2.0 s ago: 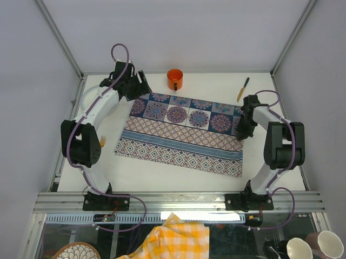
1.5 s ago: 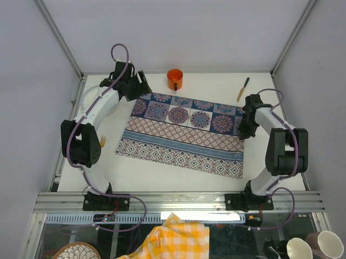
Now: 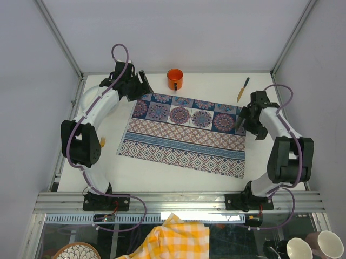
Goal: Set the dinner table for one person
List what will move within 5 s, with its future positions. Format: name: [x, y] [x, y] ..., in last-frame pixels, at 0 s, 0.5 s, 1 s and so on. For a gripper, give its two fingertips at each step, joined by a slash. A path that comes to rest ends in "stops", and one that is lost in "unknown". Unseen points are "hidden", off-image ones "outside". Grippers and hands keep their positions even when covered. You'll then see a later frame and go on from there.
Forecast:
robot's left gripper: [141, 97]/[153, 92] [141, 100]/[153, 95] [140, 118]/[153, 112] [127, 122]/[142, 117] [122, 126]/[138, 121] [125, 127]/[139, 121] [129, 126]/[135, 123] [136, 123]/[136, 123] [136, 123]/[137, 123] [136, 124]/[137, 124] [135, 134]/[135, 133]
robot's right gripper: [239, 131]/[256, 139] [236, 140]/[253, 148] [235, 139]/[253, 147] [236, 139]/[253, 147] [236, 139]/[254, 147] [237, 139]/[255, 147] [238, 139]/[255, 147] [240, 139]/[256, 146] [243, 142]/[246, 144] [244, 142]/[244, 142] [245, 138]/[245, 138]

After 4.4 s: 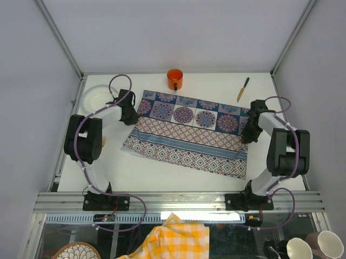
patterned placemat: [188, 134] [189, 135] [187, 137] [185, 138] [183, 136] [182, 135] stops
robot's left gripper: [136, 124]/[137, 123] [135, 133]/[136, 133] [128, 143]/[129, 142] [126, 142]/[126, 142] [125, 141]/[125, 140] [123, 138]/[124, 138] [123, 134]/[124, 134] [123, 135]/[123, 134] [123, 135]/[123, 135] [115, 141]/[124, 136] [109, 139]/[120, 133]
robot's right gripper: [244, 143]/[244, 143] [245, 139]/[245, 139] [243, 136]/[243, 136] [239, 135]/[239, 135] [238, 134]/[238, 134] [236, 133]/[236, 133] [235, 133]/[235, 133] [235, 132]/[235, 132] [235, 132]/[235, 132] [236, 131]/[237, 132] [238, 129]/[244, 131]

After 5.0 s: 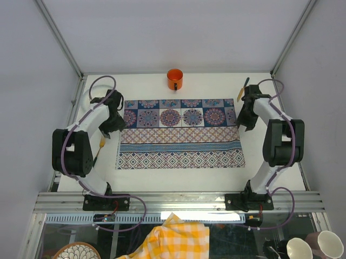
robot's left gripper: [109, 137]/[119, 131] [115, 132]/[126, 125] [120, 131]/[131, 123] [121, 131]/[133, 124] [121, 132]/[133, 125] [121, 132]/[133, 125] [124, 119]/[138, 112] [150, 113]/[158, 105] [156, 107]/[159, 99] [155, 105]/[157, 97] [154, 99]/[156, 93]
robot's right gripper: [240, 127]/[246, 130] [233, 115]/[251, 122] [229, 124]/[239, 128] [228, 131]/[231, 132] [236, 138]/[240, 140] [252, 132]/[258, 135] [217, 123]/[229, 129] [213, 125]/[225, 130] [213, 126]/[224, 132] [214, 126]/[226, 131] [216, 126]/[228, 131]

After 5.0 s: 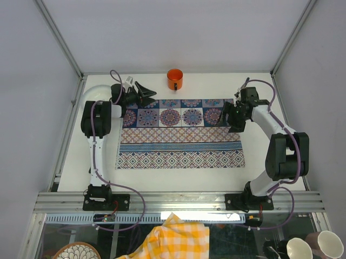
robot's left gripper: [154, 99]/[155, 92] [146, 78]/[150, 75] [144, 128]/[152, 124] [138, 143]/[147, 138] [137, 147]/[146, 141] [137, 147]/[146, 142] [137, 149]/[145, 143] [137, 150]/[145, 144] [136, 151]/[144, 144] [136, 151]/[144, 145] [135, 153]/[144, 147]
robot's right gripper: [216, 126]/[228, 131] [219, 124]/[235, 130] [223, 103]/[239, 108] [219, 98]/[232, 101] [182, 75]/[194, 75] [179, 95]/[186, 93] [168, 106]/[182, 99] [169, 95]/[182, 91] [166, 91]/[176, 88] [170, 90]/[179, 87] [174, 85]/[175, 84]

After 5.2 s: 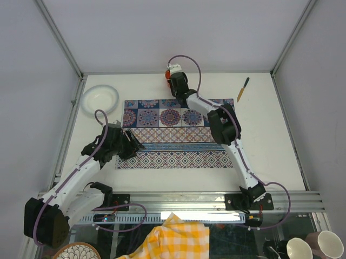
orange mug: [173, 79] [182, 87] [203, 86] [207, 95] [207, 104] stops
robot's left gripper: [136, 154]/[144, 148] [136, 154]/[144, 147] [136, 154]/[144, 148] [136, 154]/[144, 148] [136, 155]/[144, 148] [136, 155]/[144, 148] [136, 155]/[144, 148] [136, 155]/[144, 149] [136, 156]/[145, 149] [118, 136]/[130, 123] [96, 125]/[101, 110]
robot's right gripper: [175, 87]/[177, 86] [185, 94]/[187, 94] [205, 95]/[207, 95] [211, 105]/[213, 105] [209, 111]/[211, 110] [208, 112]/[210, 112] [207, 110]/[208, 110] [204, 111]/[213, 110] [214, 98]/[234, 97] [218, 97]/[239, 96] [218, 99]/[238, 99]

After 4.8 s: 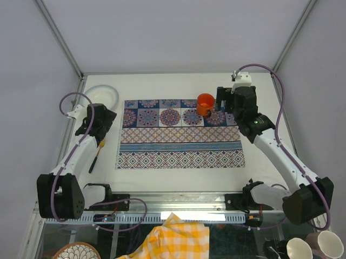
white plate: [99, 100] [99, 100] [99, 100] [100, 100] [101, 98] [103, 98] [116, 99] [146, 116] [161, 127] [175, 128] [180, 131]
robot's left gripper: [105, 128]/[112, 114] [93, 130]/[95, 117] [100, 128]/[102, 116] [99, 120]/[100, 111] [99, 108]/[99, 108] [100, 112]/[100, 111] [101, 100]/[101, 99] [136, 127]/[136, 126] [150, 134]/[150, 133] [164, 135]/[164, 134] [168, 137]/[168, 136]
robot's right gripper: [218, 99]/[239, 99] [217, 101]/[237, 100] [216, 102]/[236, 101] [215, 104]/[235, 103] [214, 107]/[233, 106] [212, 108]/[230, 107] [208, 110]/[226, 108] [206, 110]/[224, 109] [206, 111]/[224, 110] [208, 113]/[226, 112] [208, 113]/[226, 112]

